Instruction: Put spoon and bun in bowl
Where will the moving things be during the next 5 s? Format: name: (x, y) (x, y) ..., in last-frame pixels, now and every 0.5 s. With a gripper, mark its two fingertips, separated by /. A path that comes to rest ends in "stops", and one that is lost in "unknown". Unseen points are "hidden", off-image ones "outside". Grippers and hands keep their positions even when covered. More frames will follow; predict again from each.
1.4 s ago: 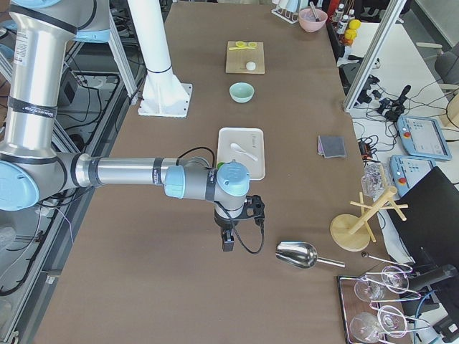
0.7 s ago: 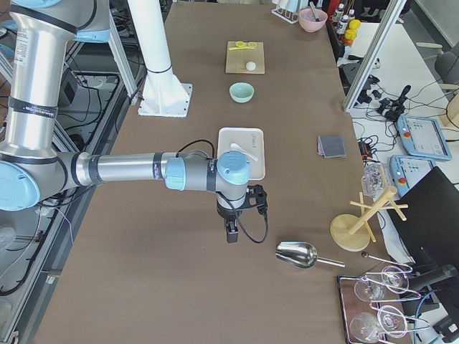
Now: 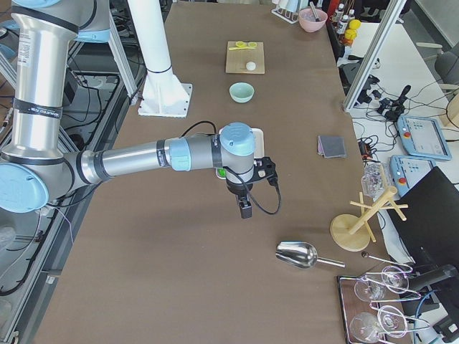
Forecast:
white spoon: hidden hidden hidden (242, 150) (242, 150) (242, 150) (242, 150) (244, 135) (245, 120) (246, 104) (244, 97)
robot's right gripper: (238, 192)/(245, 215) (251, 176)/(261, 198) (255, 168)/(266, 189) (262, 145)/(267, 164) (258, 141)/(258, 156) (250, 145)/(247, 158) (251, 150)/(247, 160) (251, 155)/(250, 158) (254, 140)/(252, 142) (252, 108)/(251, 110) (249, 94)/(247, 96)

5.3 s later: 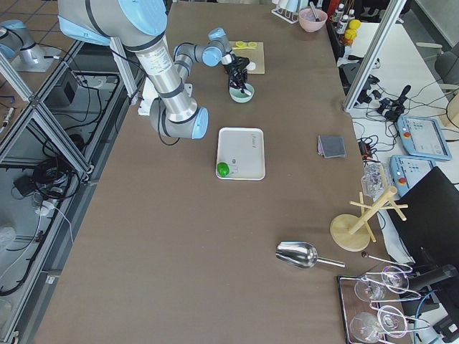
white round bun: (250, 66) hidden hidden hidden (250, 66) (250, 66) (250, 66) (249, 68) (248, 72) (245, 91) (245, 92)
robot's left gripper: outside outside (265, 0)/(261, 4) (264, 24)/(261, 29) (257, 51)/(255, 58) (254, 63)/(252, 70) (252, 68)/(251, 71) (253, 67)/(252, 69) (250, 75)/(250, 76) (246, 84)/(246, 87) (246, 79)/(245, 84)
robot's right gripper: (245, 92)/(243, 94) (250, 87)/(244, 93) (264, 81)/(257, 92) (278, 95)/(278, 109) (284, 129)/(289, 146) (280, 144)/(288, 164) (280, 145)/(288, 164) (278, 148)/(285, 168) (269, 163)/(276, 183) (268, 170)/(274, 190) (268, 173)/(273, 194)

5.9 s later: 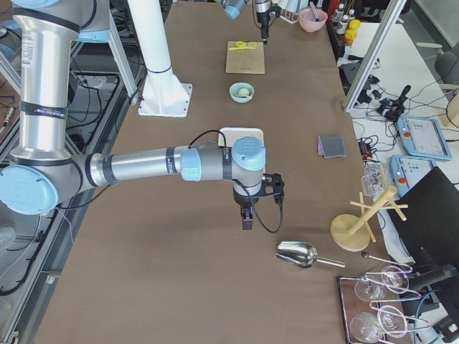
robot's left gripper: (267, 41)/(265, 47) (268, 16)/(265, 22) (263, 0)/(259, 7) outside outside outside outside outside outside outside outside
robot's right gripper: (244, 202)/(246, 226) (236, 206)/(237, 231) (235, 206)/(235, 231) (238, 204)/(239, 229) (239, 203)/(240, 228) (239, 203)/(240, 228) (238, 204)/(240, 229) (238, 206)/(239, 230) (238, 205)/(240, 230) (229, 209)/(234, 234) (226, 209)/(231, 232)

